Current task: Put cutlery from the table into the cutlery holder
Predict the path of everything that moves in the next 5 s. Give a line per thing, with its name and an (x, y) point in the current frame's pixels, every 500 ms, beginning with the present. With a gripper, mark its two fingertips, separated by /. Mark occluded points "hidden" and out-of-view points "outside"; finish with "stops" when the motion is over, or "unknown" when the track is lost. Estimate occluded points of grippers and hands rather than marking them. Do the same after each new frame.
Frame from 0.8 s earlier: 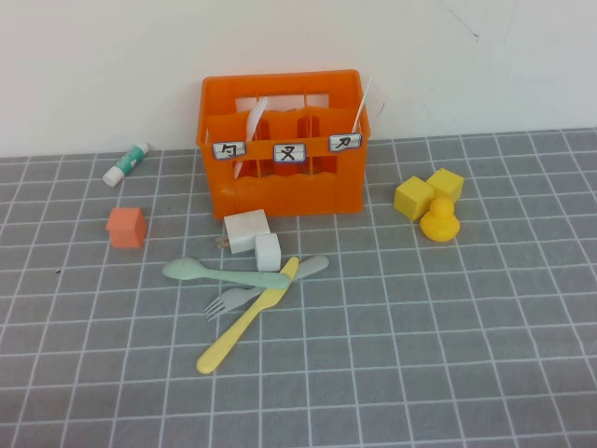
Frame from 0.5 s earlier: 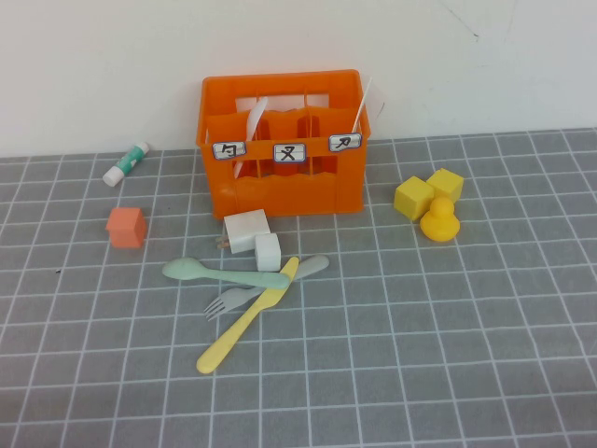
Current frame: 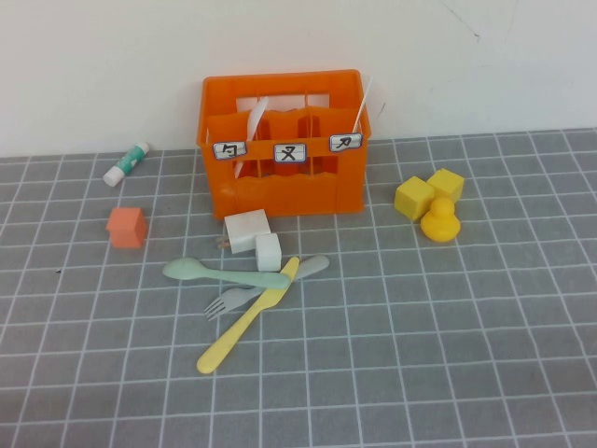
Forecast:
yellow plastic knife: (248, 316) (248, 316) (248, 316) (248, 316) (248, 316) (251, 319) (257, 323) (252, 321) (216, 225) (220, 134) (286, 80)
robot's right gripper: outside outside outside (376, 290)/(375, 276) (265, 314)/(246, 286) (252, 331)/(229, 305) (253, 342)/(235, 320) (246, 334)/(241, 324) (174, 324)/(177, 312) (271, 43)/(286, 38) outside

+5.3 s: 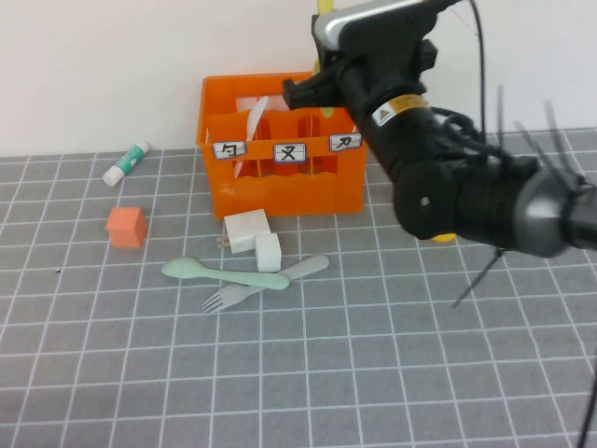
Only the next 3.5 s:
yellow plastic knife: (326, 49) (323, 63) (323, 124) stops
robot's right gripper: (318, 25)/(331, 21) (309, 50)/(327, 43) (324, 35)/(353, 23) (514, 87)/(514, 87) outside outside outside outside

